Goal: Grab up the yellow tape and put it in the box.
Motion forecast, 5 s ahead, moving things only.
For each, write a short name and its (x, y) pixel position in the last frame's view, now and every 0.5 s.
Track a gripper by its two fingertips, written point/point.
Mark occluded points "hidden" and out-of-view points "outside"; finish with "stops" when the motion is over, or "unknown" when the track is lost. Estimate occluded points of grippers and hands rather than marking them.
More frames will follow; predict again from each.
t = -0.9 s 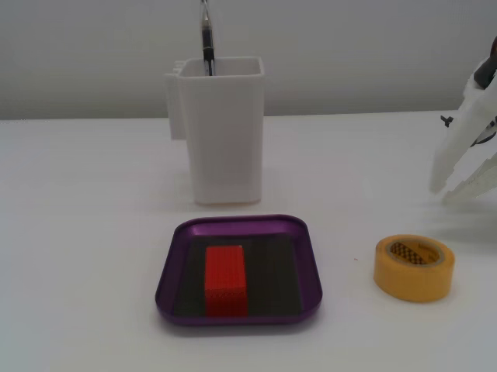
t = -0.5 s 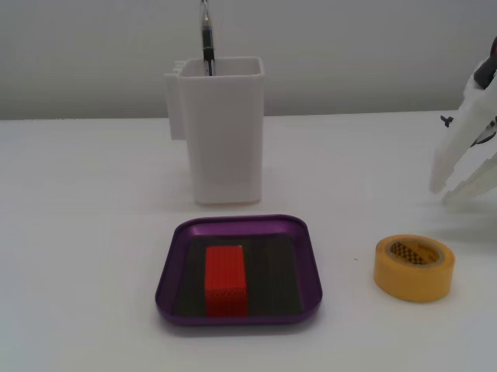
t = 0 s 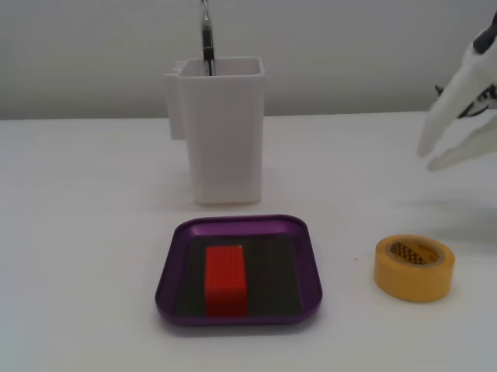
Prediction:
yellow tape roll: (414, 268) (414, 268) (414, 268) (414, 268) (414, 268) (399, 243) (380, 212) (315, 200) (264, 193) (264, 211) (246, 238)
white robot gripper: (421, 154)/(429, 167) (398, 121)/(410, 133) (387, 172)/(447, 183) (417, 220)/(483, 226) (425, 247)/(490, 257) (409, 235)/(455, 247) (388, 215)/(413, 229) (324, 203)/(348, 219) (273, 196)/(297, 214) (274, 210)/(302, 226) (262, 227)/(307, 237)

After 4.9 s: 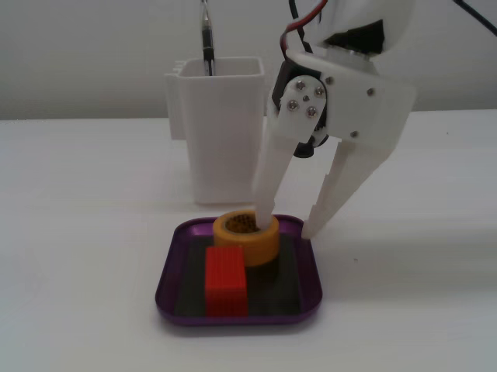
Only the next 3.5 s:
white robot gripper: (262, 227)/(307, 237) outside outside outside outside (435, 191)/(446, 202) stops

